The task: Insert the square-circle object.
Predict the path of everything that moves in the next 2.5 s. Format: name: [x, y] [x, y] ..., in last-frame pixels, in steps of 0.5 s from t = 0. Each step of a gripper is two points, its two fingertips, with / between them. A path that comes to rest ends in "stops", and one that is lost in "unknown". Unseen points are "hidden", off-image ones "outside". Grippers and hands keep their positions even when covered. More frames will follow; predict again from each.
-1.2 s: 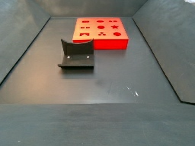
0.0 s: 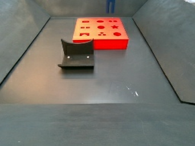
blue two-pronged square-circle peg: [111, 3] [113, 7] [114, 8] [114, 10] stops
robot gripper: outside [109, 2]/[119, 2] [109, 4]/[119, 3] [110, 7]/[120, 6] [109, 8]/[119, 7] [109, 9]/[119, 8]

